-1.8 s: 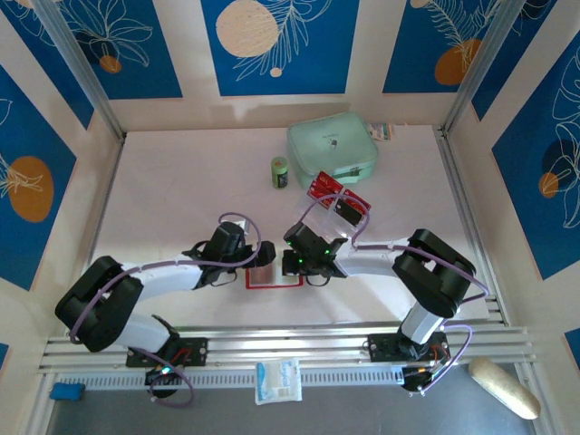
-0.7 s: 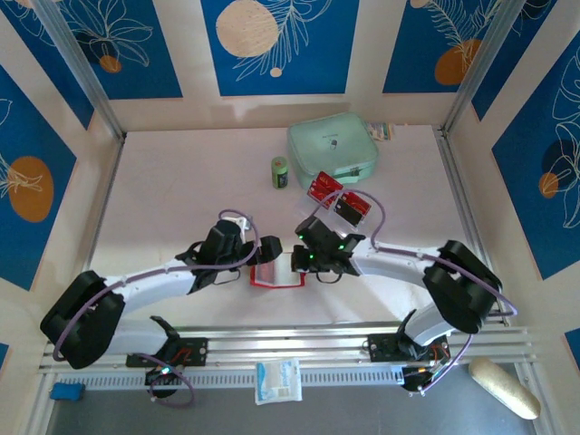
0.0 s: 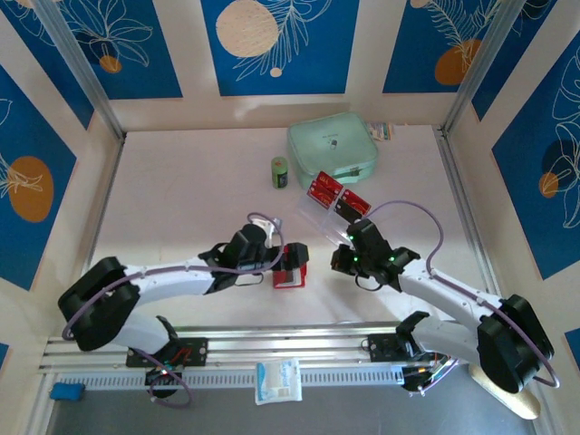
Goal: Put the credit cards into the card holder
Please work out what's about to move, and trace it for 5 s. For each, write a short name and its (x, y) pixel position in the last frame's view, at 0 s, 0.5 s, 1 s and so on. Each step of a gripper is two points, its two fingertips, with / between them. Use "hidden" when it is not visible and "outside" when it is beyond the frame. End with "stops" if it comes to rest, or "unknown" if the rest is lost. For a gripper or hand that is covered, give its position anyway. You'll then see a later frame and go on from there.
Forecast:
robot's left gripper: (284, 255)/(308, 253) (294, 265)/(318, 264) (294, 249)/(318, 248) (246, 224)/(272, 218) (225, 249)/(253, 241) (236, 251)/(264, 247) (249, 259)/(278, 259) (253, 265)/(283, 267) stops
robot's right gripper: (336, 260)/(336, 260) (339, 261)/(339, 262) (332, 265)/(333, 265) (283, 262)/(283, 262) (276, 264)/(276, 264) (296, 274)/(297, 274) (297, 274)/(298, 274) (298, 274)/(299, 274) (318, 256)/(319, 256) (314, 258)/(323, 259) (312, 258)/(317, 258)

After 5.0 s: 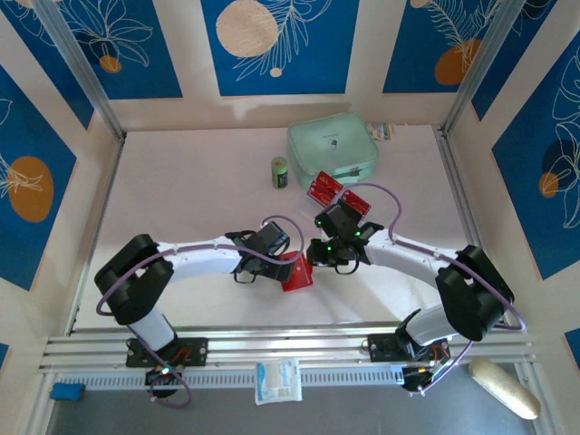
robot's left gripper: (255, 261)/(284, 271) (255, 261)/(284, 271) (255, 261)/(284, 271) (255, 261)/(284, 271) (255, 261)/(284, 271) (254, 261)/(284, 270) (253, 260)/(283, 270) (240, 243)/(273, 249) (190, 222)/(225, 223) (159, 217)/(195, 214) (157, 216)/(192, 213)
robot's right gripper: (312, 258)/(317, 258) (315, 257)/(316, 257) (308, 258)/(308, 258) (300, 263)/(301, 263) (298, 266)/(298, 266) (299, 266)/(299, 266) (296, 263)/(303, 266) (308, 240)/(331, 249) (377, 219)/(404, 237) (415, 221)/(438, 246) (401, 211)/(428, 230)

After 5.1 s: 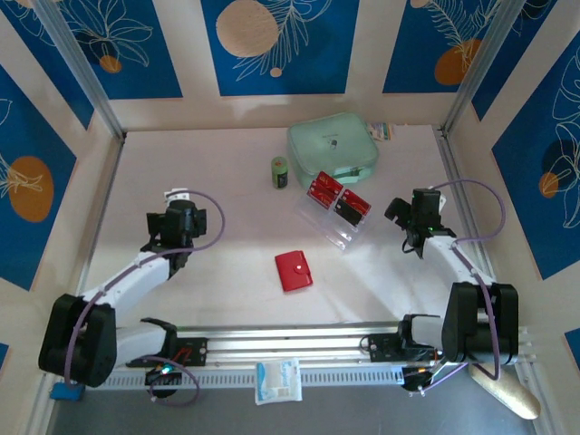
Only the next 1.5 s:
robot's left gripper: (158, 215)/(192, 212) (162, 209)/(194, 208) (168, 204)/(200, 204) (173, 206)/(204, 208)
robot's right gripper: (399, 209)/(427, 226) (394, 200)/(423, 212) (374, 195)/(404, 198) (371, 197)/(401, 199)

